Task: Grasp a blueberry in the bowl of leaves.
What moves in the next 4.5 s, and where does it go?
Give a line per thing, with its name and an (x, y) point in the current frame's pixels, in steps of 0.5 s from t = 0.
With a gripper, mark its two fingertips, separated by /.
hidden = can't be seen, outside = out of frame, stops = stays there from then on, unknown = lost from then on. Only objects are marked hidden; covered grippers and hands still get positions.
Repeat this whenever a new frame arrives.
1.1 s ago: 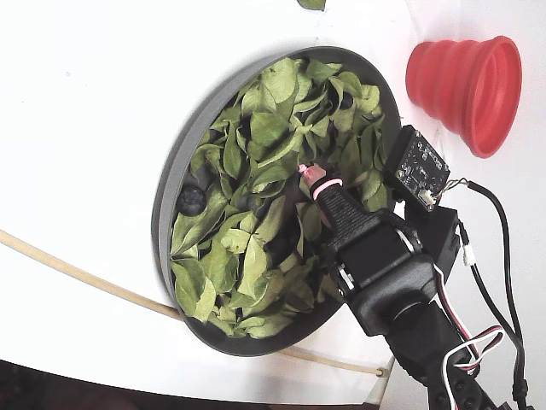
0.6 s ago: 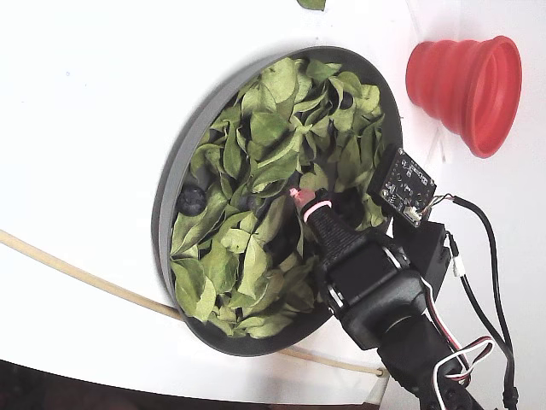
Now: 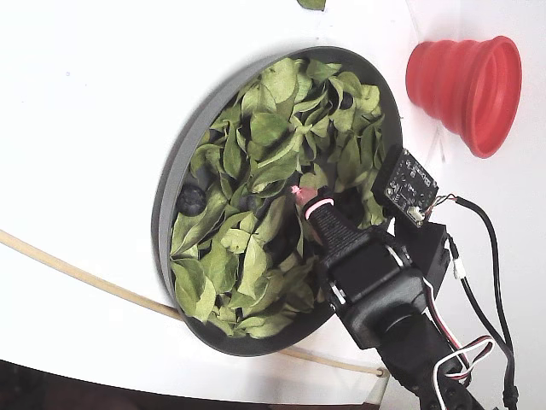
gripper: (318, 210)/(314, 203) (316, 197)/(311, 188) (308, 187)/(304, 178) (303, 180)/(299, 170) (297, 176)/(293, 166) (291, 173)/(288, 166) (289, 173)/(287, 169) (289, 172)/(288, 170) (302, 172)/(300, 170) (306, 187)/(304, 185)

